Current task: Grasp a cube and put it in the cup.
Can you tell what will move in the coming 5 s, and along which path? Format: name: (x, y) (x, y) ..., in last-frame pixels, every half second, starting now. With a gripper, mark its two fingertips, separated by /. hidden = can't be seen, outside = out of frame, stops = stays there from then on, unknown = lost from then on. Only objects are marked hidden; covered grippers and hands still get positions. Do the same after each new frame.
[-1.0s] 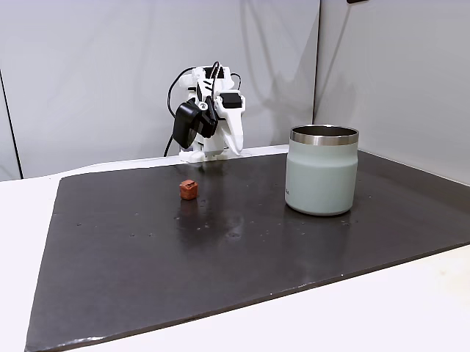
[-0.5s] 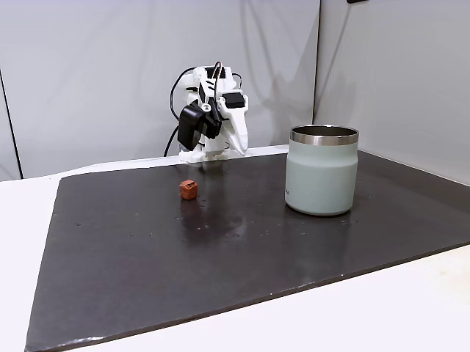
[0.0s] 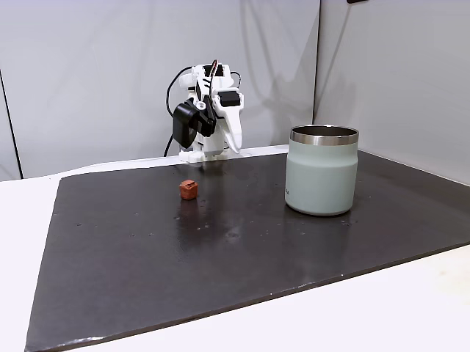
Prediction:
gripper: (238, 155)/(238, 155) (233, 119)/(233, 119) (231, 101)/(231, 101) (202, 110)/(202, 110) (188, 141)/(188, 141) (188, 152)/(188, 152) (188, 154)/(202, 162) (174, 158)/(187, 168) (180, 180)/(193, 191) (185, 192)/(197, 204) (186, 193)/(191, 198)

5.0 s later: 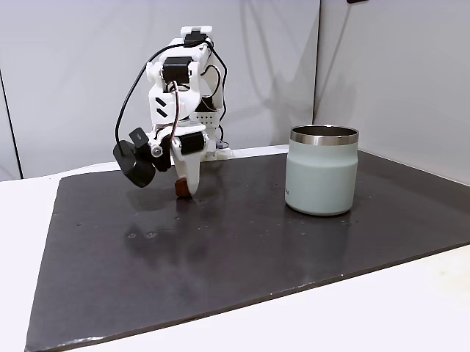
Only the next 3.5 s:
red-brown cube: (184, 188) (184, 187) (193, 149) (209, 111) (238, 99) (293, 103) hidden hidden
gripper: (186, 193)/(191, 198) (187, 192)/(190, 195) (196, 156)/(199, 158) (199, 106)/(202, 105) (225, 97)/(229, 94) (305, 110)/(310, 108) (323, 118)/(329, 115) (323, 119)/(345, 108)

